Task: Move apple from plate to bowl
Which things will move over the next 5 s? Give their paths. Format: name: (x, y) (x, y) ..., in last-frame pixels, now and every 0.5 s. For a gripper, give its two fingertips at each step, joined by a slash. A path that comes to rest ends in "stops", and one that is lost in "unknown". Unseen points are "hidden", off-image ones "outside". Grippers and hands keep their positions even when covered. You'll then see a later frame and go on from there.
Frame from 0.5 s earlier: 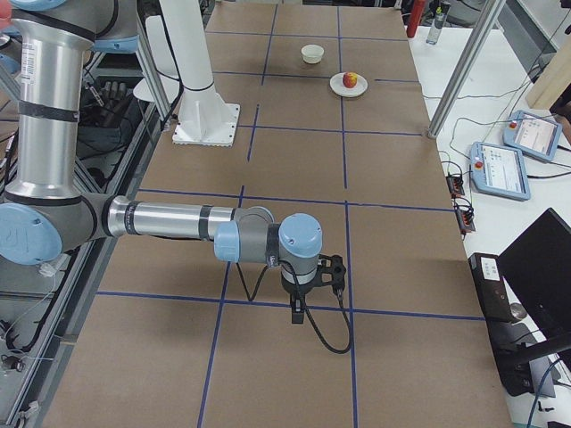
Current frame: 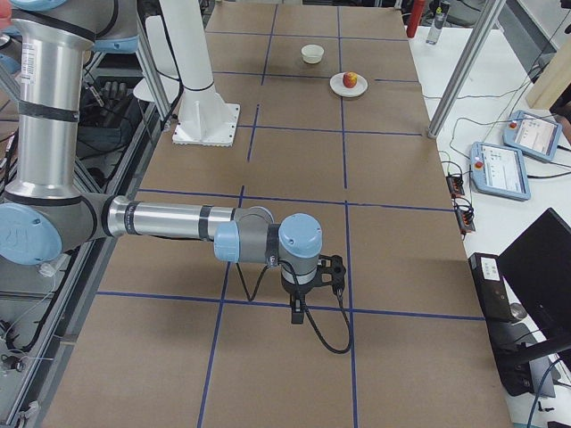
red and yellow apple: (350, 80) (350, 80) (350, 80) (350, 80) (350, 80) (350, 80) (350, 80) (351, 75) (353, 69) (354, 64) (343, 56)
right gripper: outside outside outside (353, 51)/(353, 45) (354, 71)/(354, 65) (353, 78)/(353, 72) (352, 82)/(352, 76) (352, 78)/(352, 72) (353, 74)/(353, 68) (353, 70)/(353, 63) (341, 62)/(341, 56)

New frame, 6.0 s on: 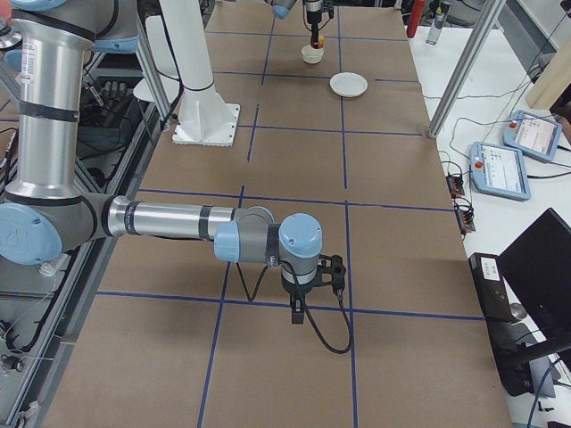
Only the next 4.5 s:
red and yellow apple: (318, 41) (315, 46) (313, 51) stops

